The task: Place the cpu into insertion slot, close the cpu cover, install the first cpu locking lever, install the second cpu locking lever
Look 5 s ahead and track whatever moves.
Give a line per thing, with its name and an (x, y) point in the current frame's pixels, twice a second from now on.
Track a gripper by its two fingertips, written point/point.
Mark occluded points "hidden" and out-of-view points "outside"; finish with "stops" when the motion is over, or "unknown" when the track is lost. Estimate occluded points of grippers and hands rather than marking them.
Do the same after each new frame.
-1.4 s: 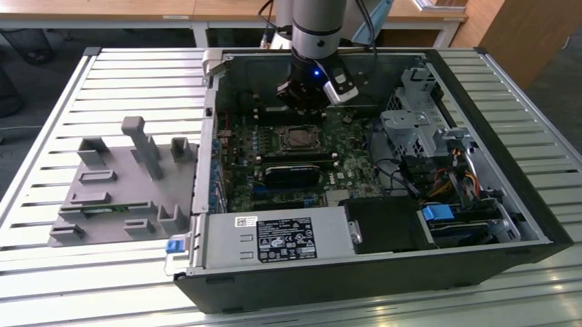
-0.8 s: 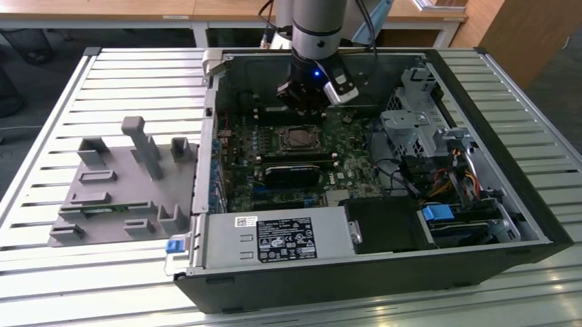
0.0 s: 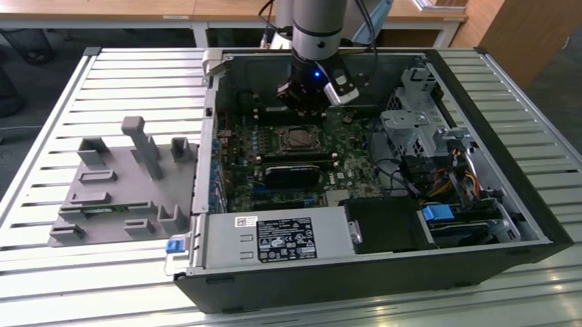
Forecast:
gripper: (307, 124)/(306, 124) (307, 124)/(307, 124) (307, 125)/(307, 125) (307, 125)/(307, 125) (308, 121)/(307, 121) (308, 118)/(308, 119) (309, 122)/(309, 122) (310, 127)/(309, 127) (310, 131)/(310, 131) (311, 134)/(310, 134) (311, 136)/(310, 136)

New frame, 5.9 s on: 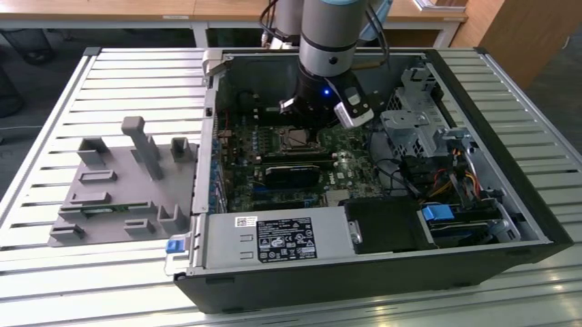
gripper: (312, 141)/(311, 141) (311, 143)/(311, 143) (305, 143)/(305, 144) (300, 144)/(300, 144) (300, 145)/(299, 145) (299, 146)/(299, 146) (298, 147)/(298, 147) (294, 148)/(294, 148) stops

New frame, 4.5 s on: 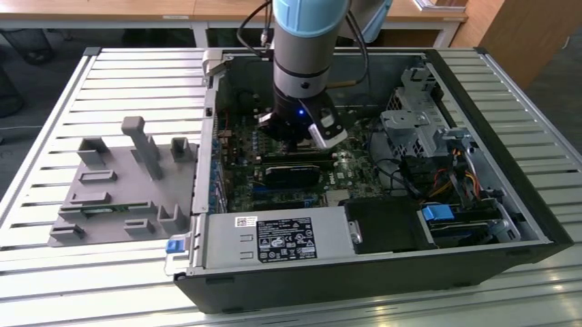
gripper: (292, 149)/(291, 149) (290, 150)/(290, 150) (287, 150)/(286, 150) (285, 150)/(285, 150) (284, 151)/(284, 151) stops

